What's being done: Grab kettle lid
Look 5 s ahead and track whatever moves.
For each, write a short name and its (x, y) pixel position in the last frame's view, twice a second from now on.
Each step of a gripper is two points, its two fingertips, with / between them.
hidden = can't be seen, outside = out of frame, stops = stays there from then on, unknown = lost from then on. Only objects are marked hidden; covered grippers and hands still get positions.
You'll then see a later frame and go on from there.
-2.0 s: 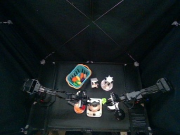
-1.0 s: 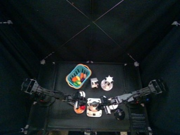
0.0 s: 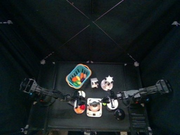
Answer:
robot's right gripper: (101, 100)/(101, 100) (100, 95)/(100, 95) (101, 94)/(101, 94) (101, 93)/(101, 93) (101, 92)/(101, 92) (101, 95)/(101, 95) (101, 98)/(101, 98) (102, 102)/(101, 97) (102, 105)/(100, 98) stops

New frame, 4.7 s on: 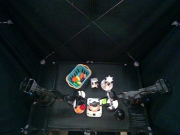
robot's right gripper: (102, 106)/(100, 99) (102, 107)/(100, 100) (106, 114)/(103, 107) (103, 119)/(99, 112) (97, 115)/(95, 108) (96, 105)/(95, 99) (97, 100)/(97, 94) (98, 96)/(99, 90) (98, 99)/(100, 93) (97, 108)/(98, 102) (94, 115)/(95, 108)

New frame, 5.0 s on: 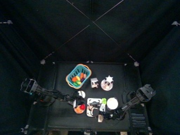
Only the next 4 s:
robot's left gripper: (85, 99)/(85, 104) (86, 99)/(86, 104) (87, 98)/(87, 104) (88, 99)/(88, 104) (88, 99)/(88, 105) stops
robot's right gripper: (94, 115)/(95, 108) (94, 115)/(97, 109) (94, 111)/(98, 107) (93, 111)/(97, 107) (93, 110)/(96, 106) (94, 108)/(98, 105) (93, 107)/(98, 104) (93, 106)/(97, 103) (93, 105)/(97, 103)

